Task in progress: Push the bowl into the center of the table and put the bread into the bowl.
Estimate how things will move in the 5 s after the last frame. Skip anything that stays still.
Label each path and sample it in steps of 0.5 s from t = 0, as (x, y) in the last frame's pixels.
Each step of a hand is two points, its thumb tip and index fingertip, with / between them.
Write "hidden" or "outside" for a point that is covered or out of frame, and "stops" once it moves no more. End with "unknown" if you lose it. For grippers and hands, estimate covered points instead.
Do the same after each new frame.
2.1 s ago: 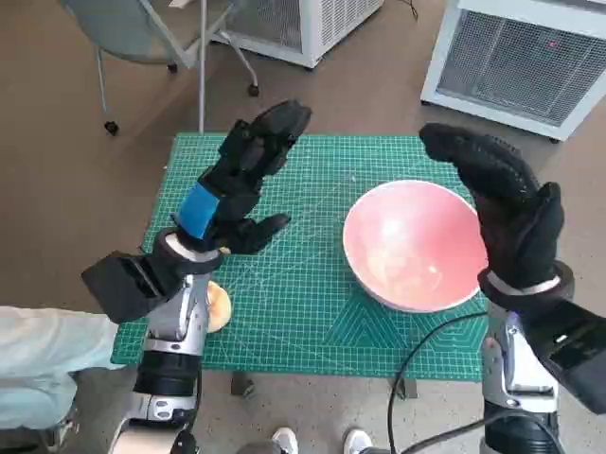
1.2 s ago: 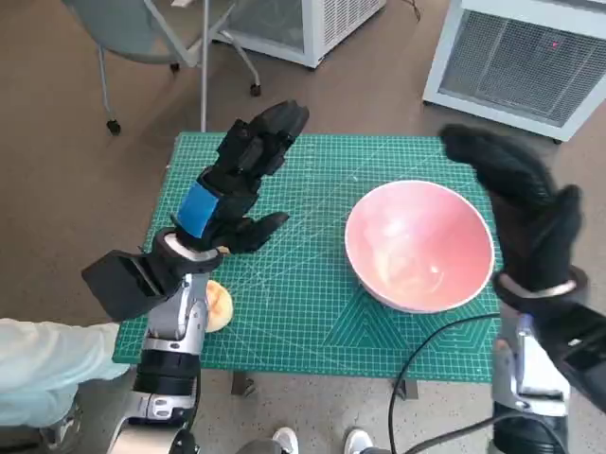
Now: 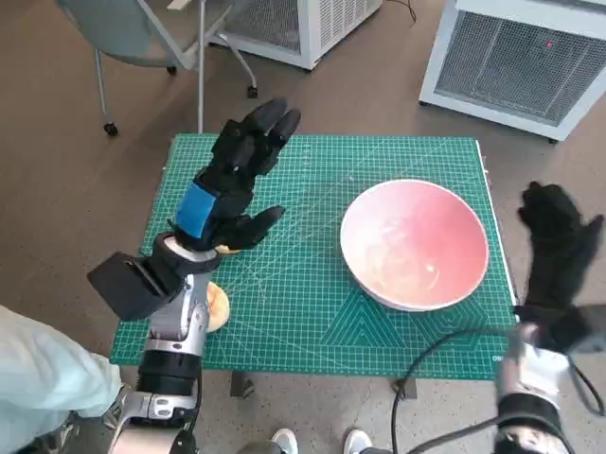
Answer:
pink bowl: (418, 246) (412, 246) (391, 240) (369, 235) (350, 234) (342, 235) (334, 236) stops
left robot hand: (281, 210)/(281, 101) (275, 207)/(272, 99) (262, 208)/(257, 100) (249, 213)/(241, 107) (241, 216)/(230, 110) (239, 216)/(227, 111) (236, 217)/(224, 111) (244, 211)/(232, 104) (254, 203)/(244, 95) (279, 201)/(274, 85) (258, 197)/(260, 86)
right robot hand: (600, 219)/(551, 187) (539, 208)/(497, 187) (517, 193)/(476, 177) (488, 180)/(447, 169) (469, 171)/(427, 162) (464, 165)/(422, 159) (459, 160)/(418, 155) (488, 169)/(422, 146) (525, 181)/(428, 135) (544, 198)/(430, 138) (550, 204)/(433, 138)

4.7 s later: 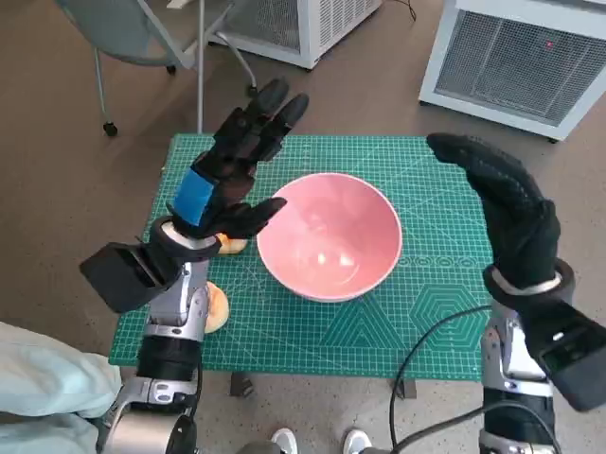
oblong bread roll: (213, 233) (213, 233) (213, 233) (213, 233) (213, 233) (213, 233) hidden hidden hidden (220, 151) (268, 166)
left robot hand: (284, 201)/(283, 82) (241, 194)/(244, 88) (215, 222)/(228, 135) (201, 242)/(222, 170) (208, 249)/(229, 186) (216, 252)/(235, 196) (219, 252)/(236, 205) (221, 249)/(238, 207) (221, 222)/(242, 177) (221, 181)/(247, 128) (259, 189)/(296, 138)
right robot hand: (549, 203)/(431, 140) (551, 205)/(434, 136) (539, 213)/(425, 141) (532, 217)/(420, 143) (531, 216)/(419, 143) (529, 216)/(417, 143) stops

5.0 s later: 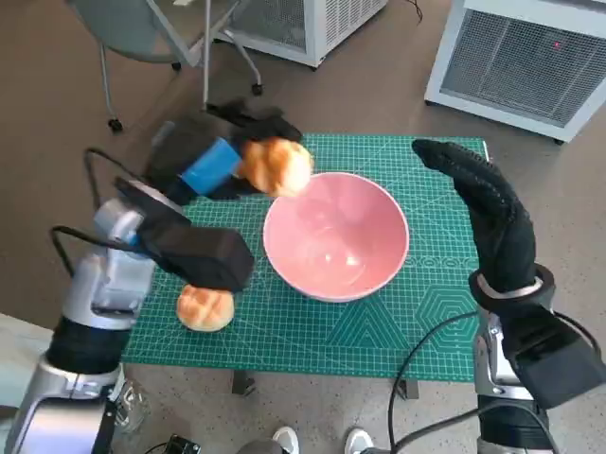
oblong bread roll: (268, 166) (317, 219) (329, 225) (341, 230) (352, 236) (339, 247) (327, 258) (347, 244) stops
left robot hand: (259, 189)/(296, 138) (305, 234)/(347, 199) (292, 248)/(342, 195) (279, 263)/(337, 190) (266, 277)/(331, 186) (220, 293)/(278, 200) (174, 309)/(225, 213) (173, 330)/(221, 240) (184, 351)/(234, 269) (189, 346)/(246, 283) (193, 336)/(233, 295)
right robot hand: (526, 215)/(416, 145) (524, 214)/(416, 148) (523, 214)/(415, 148) (522, 215)/(415, 149) (522, 216)/(415, 150) (519, 214)/(413, 152) (517, 212)/(411, 153) (512, 206)/(408, 155) (510, 201)/(405, 151) stops

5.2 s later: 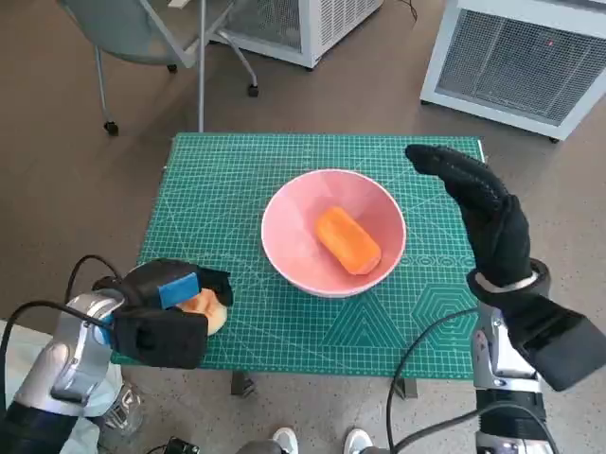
round bread bun: (200, 309) (197, 306) (197, 298) (198, 281) (212, 253) (251, 212) (306, 197) (338, 200) (354, 215) (336, 245) (319, 263)
left robot hand: (195, 332)/(228, 300) (192, 327)/(223, 298) (195, 317)/(223, 289) (199, 300)/(224, 273) (212, 274)/(238, 243) (250, 237)/(278, 203) (303, 221)/(338, 191) (332, 221)/(371, 194) (345, 232)/(387, 208) (343, 232)/(401, 178) (329, 219)/(381, 139)
right robot hand: (514, 199)/(410, 150) (514, 198)/(411, 150) (516, 198)/(412, 150) (518, 197)/(413, 149) (517, 197)/(412, 149) (515, 198)/(412, 151) (517, 200)/(414, 153) (523, 204)/(420, 153) (532, 207)/(428, 153) (535, 207)/(433, 151) (539, 203)/(437, 149)

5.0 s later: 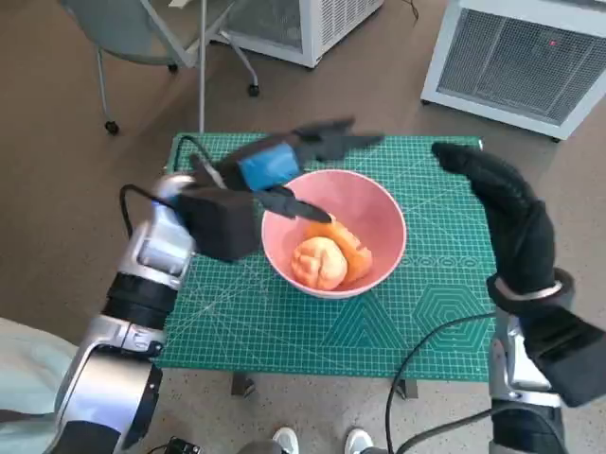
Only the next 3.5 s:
left robot hand: (329, 219)/(381, 139) (333, 196)/(360, 72) (335, 177)/(340, 37) (333, 172)/(334, 38) (329, 178)/(330, 43) (322, 184)/(323, 48) (302, 176)/(295, 43) (289, 177)/(278, 46)
right robot hand: (539, 203)/(437, 149) (565, 172)/(444, 111) (580, 151)/(447, 83) (582, 147)/(449, 80) (582, 146)/(447, 78) (578, 146)/(444, 77) (551, 143)/(426, 81) (516, 125)/(402, 78)

